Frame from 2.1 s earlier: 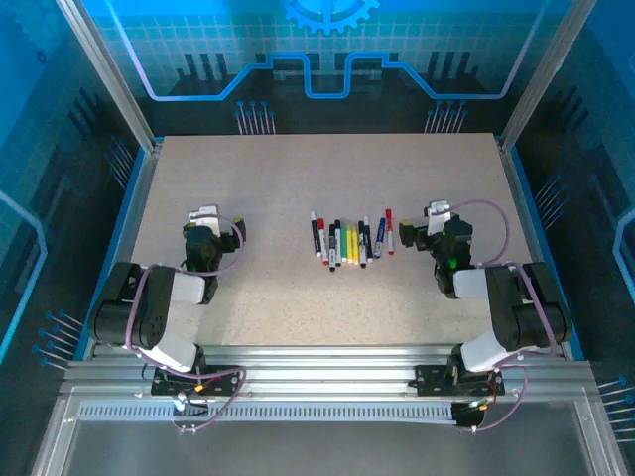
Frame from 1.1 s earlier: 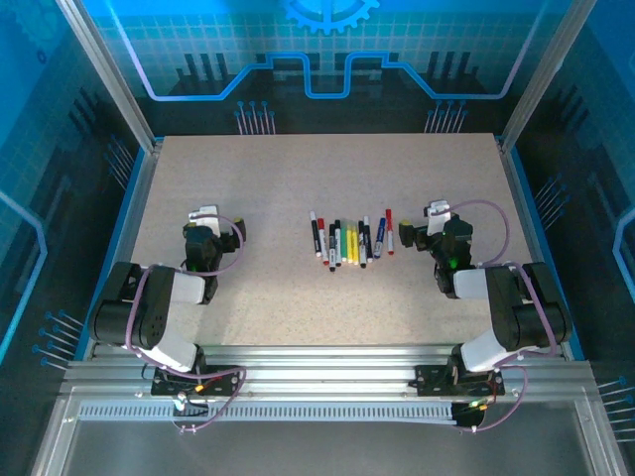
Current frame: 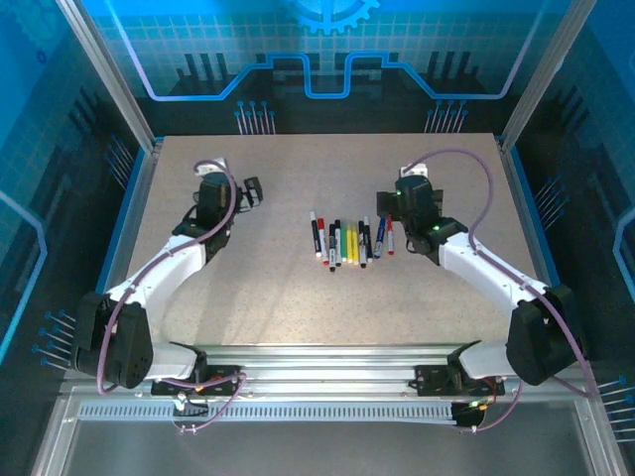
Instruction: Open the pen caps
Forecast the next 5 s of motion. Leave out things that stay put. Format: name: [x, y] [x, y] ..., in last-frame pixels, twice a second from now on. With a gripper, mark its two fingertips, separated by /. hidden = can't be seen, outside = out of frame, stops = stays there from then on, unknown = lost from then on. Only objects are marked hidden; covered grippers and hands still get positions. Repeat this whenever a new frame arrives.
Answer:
black pen with white end: [316, 236] [316, 236] [316, 236] [316, 236] [316, 236] [311, 234] [305, 231] [305, 228] [309, 225] stops
robot's left gripper: [214, 191]/[249, 182] [259, 182]/[289, 170] [291, 206]/[315, 202] [298, 212]/[316, 210] [302, 215]/[315, 213] [305, 217]/[313, 216] [304, 214]/[305, 214] [303, 202]/[303, 202] [307, 202]/[307, 202] stops
robot's right gripper: [388, 195]/[426, 194] [355, 193]/[382, 192] [354, 215]/[372, 215] [353, 222]/[370, 222] [353, 226]/[371, 226] [354, 229]/[371, 229] [350, 230]/[367, 230] [320, 226]/[338, 228] [307, 224]/[322, 227] [310, 229]/[313, 230] [310, 231]/[311, 231]

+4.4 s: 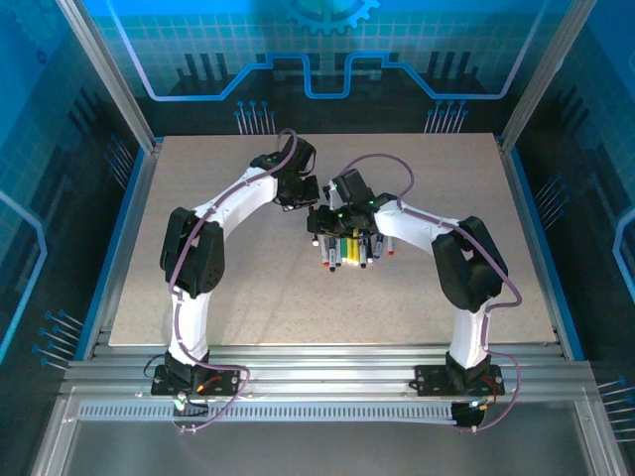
black pen with white end: [313, 223] [311, 223] [310, 222] [311, 225] [316, 241] [331, 262] [411, 203] [463, 203] [468, 209] [466, 213] [464, 214]
robot's left gripper: [309, 202]/[309, 202] [307, 204]/[309, 203] [305, 205]/[311, 203] [307, 205]/[310, 203] [308, 211]/[312, 210] [289, 189]/[292, 187] [239, 189]/[243, 189] [219, 202]/[223, 201] [223, 208]/[227, 207] stops
robot's right gripper: [308, 229]/[317, 231] [310, 230]/[311, 230] [310, 230]/[311, 231] [308, 228]/[309, 228] [312, 236]/[313, 236] [332, 263]/[333, 263] [413, 202]/[414, 202] [465, 206]/[466, 207] [463, 214]/[469, 215] [460, 217]/[469, 219] [458, 217]/[468, 219]

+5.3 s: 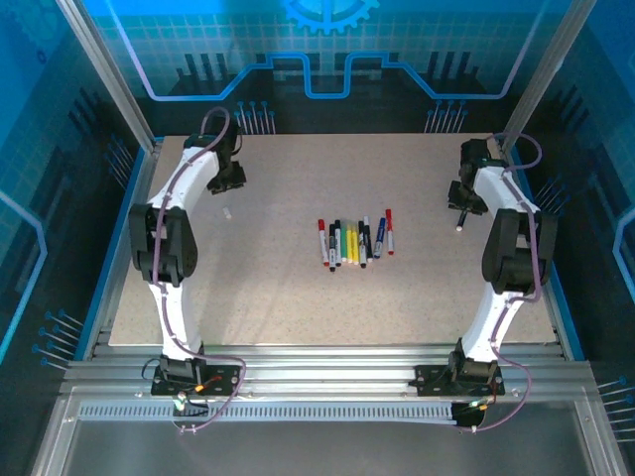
white marker with red end: [323, 244] [323, 244] [323, 244] [323, 244] [323, 244] [323, 244] [321, 245] [314, 240] [319, 229] stops
red marker cap: [320, 224] [320, 224] [320, 224] [320, 224] [320, 224] [321, 224] [320, 225] [312, 221] [317, 208] stops
robot's left gripper: [222, 189]/[232, 186] [281, 196]/[292, 194] [304, 218]/[315, 217] [312, 223]/[324, 222] [316, 225]/[326, 224] [317, 226]/[325, 225] [317, 226]/[323, 225] [309, 222]/[313, 221] [315, 209]/[319, 208] stops
robot's right gripper: [458, 207]/[470, 210] [411, 222]/[425, 225] [388, 229]/[405, 232] [387, 229]/[405, 232] [388, 230]/[405, 232] [388, 231]/[404, 234] [386, 233]/[402, 236] [359, 240]/[373, 242] [334, 232]/[348, 236] [316, 230]/[330, 234] [311, 231]/[322, 234]

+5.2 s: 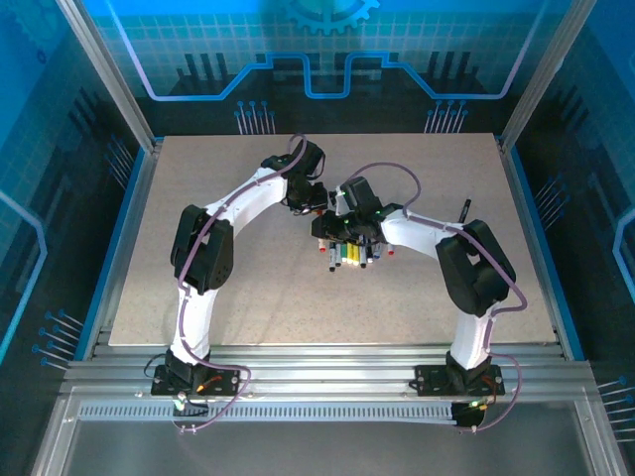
white marker with red end: [320, 229] [319, 231] [319, 233] [320, 236] [347, 229] [380, 221] [412, 214] [437, 212] [444, 214] [448, 217] [449, 218]
red marker cap: [319, 208] [317, 210] [316, 212] [316, 214] [300, 211] [280, 206] [261, 204] [247, 213] [239, 217] [235, 216] [234, 216]
robot's left gripper: [317, 210]/[321, 209] [314, 211]/[321, 209] [313, 212]/[321, 210] [315, 214]/[319, 213] [306, 195]/[309, 193] [285, 189]/[288, 188] [255, 206]/[259, 206] [241, 214]/[245, 213] [234, 216]/[238, 216] [229, 214]/[236, 214] [227, 212]/[237, 211]
robot's right gripper: [312, 233]/[320, 235] [316, 235]/[318, 236] [314, 237]/[316, 237] [316, 239]/[318, 239] [321, 277]/[322, 277] [356, 245]/[358, 245] [413, 216]/[415, 217] [436, 213]/[438, 213] [443, 218]/[445, 218] [442, 219]/[452, 221] [446, 218]/[457, 219]

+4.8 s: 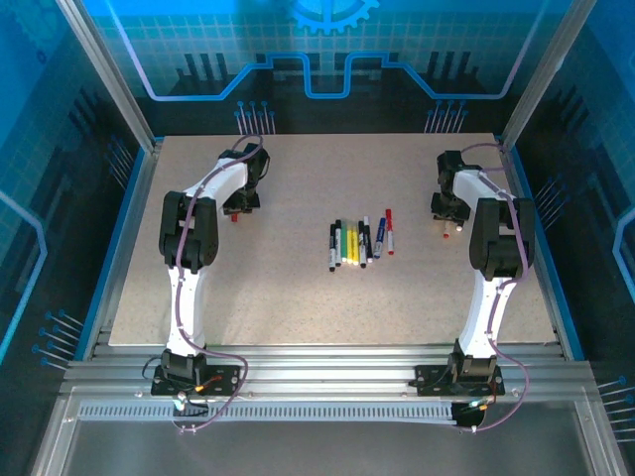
gray marker with black end: [332, 250] [332, 250] [332, 250] [332, 250] [332, 250] [332, 250] [330, 250] [326, 251] [325, 251] [323, 251] [321, 244]
robot's left gripper: [229, 213]/[237, 213] [224, 201]/[236, 200] [276, 199]/[289, 198] [299, 215]/[310, 215] [315, 220]/[326, 221] [321, 226]/[332, 227] [322, 230]/[333, 231] [322, 231]/[333, 232] [320, 233]/[329, 234] [320, 232]/[325, 233] [318, 228]/[321, 228]
robot's right gripper: [443, 219]/[453, 221] [442, 204]/[457, 206] [390, 236]/[408, 238] [381, 247]/[398, 250] [380, 250]/[397, 253] [380, 251]/[397, 254] [379, 253]/[395, 256] [378, 253]/[394, 256] [376, 252]/[391, 254] [373, 255]/[388, 257] [361, 252]/[376, 254]

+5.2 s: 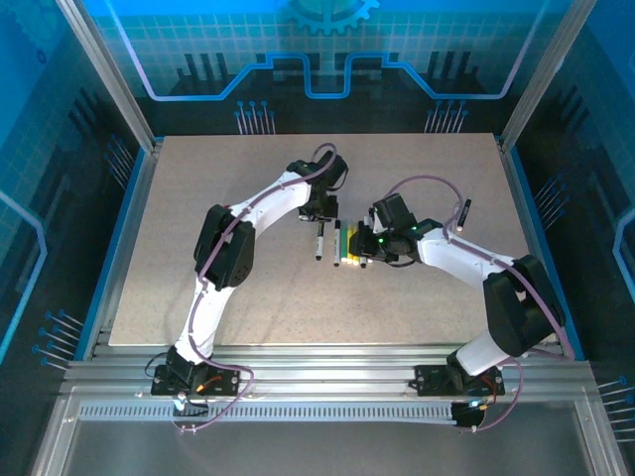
gray marker with black end: [320, 239] [330, 236] [336, 234] [337, 234] [336, 235] [335, 238] [336, 252] [337, 268] [348, 267] [375, 241] [403, 228]
black marker cap: [322, 220] [331, 217] [337, 213] [337, 213] [336, 214] [335, 214] [320, 202] [303, 186] [291, 185] [286, 202] [275, 206]
robot's left gripper: [319, 219]/[322, 219] [330, 217]/[333, 216] [335, 213]/[338, 212] [336, 213]/[338, 212] [330, 214]/[341, 213] [332, 213]/[340, 212] [334, 212]/[337, 211] [330, 208]/[333, 207] [296, 177]/[298, 176] [283, 202]/[286, 201] [276, 206]/[279, 205]
robot's right gripper: [353, 248]/[367, 251] [331, 237]/[345, 242] [327, 240]/[338, 245] [325, 238]/[331, 241] [328, 243]/[331, 244] [327, 243]/[331, 245] [326, 245]/[329, 246] [331, 266]/[334, 267] [343, 280]/[347, 280] [369, 238]/[373, 239] [394, 231]/[399, 232]

